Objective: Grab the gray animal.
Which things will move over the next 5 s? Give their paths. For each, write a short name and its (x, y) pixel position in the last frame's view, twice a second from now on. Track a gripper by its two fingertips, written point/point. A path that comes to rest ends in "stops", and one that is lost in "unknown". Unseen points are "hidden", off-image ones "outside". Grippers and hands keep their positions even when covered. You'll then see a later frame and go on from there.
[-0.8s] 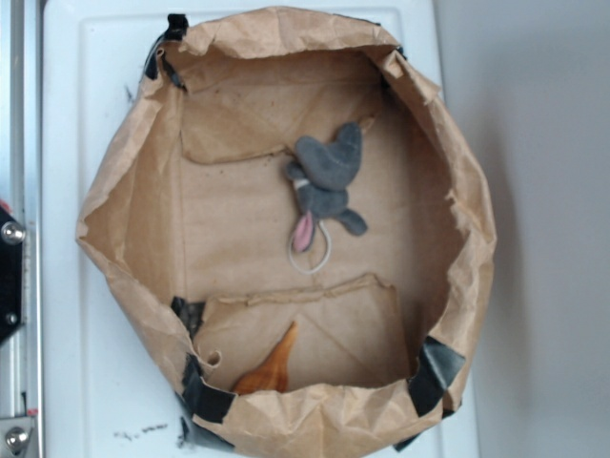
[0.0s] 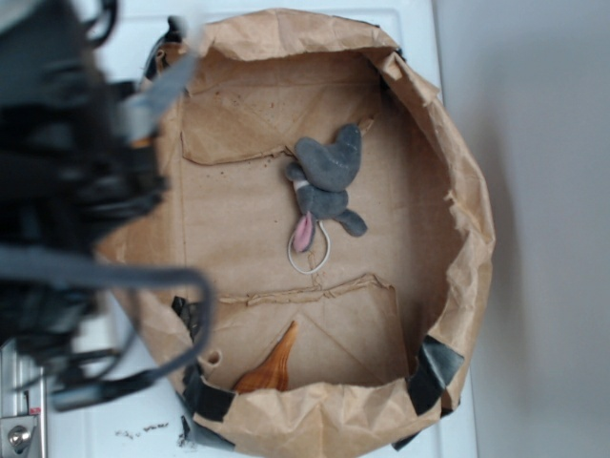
gray plush rabbit: (326, 183) (326, 183) hidden hidden hidden (326, 183) (327, 183) (336, 176) (346, 159) (343, 141) hidden
black robot gripper: (91, 334)/(86, 162) (256, 291)/(249, 146) (303, 269)/(294, 143) (311, 262)/(300, 143) (308, 254)/(272, 143) (312, 245)/(252, 141) (359, 245)/(301, 136) (403, 240)/(338, 129) (414, 219)/(341, 118) (397, 200)/(327, 110) (392, 193)/(326, 109)

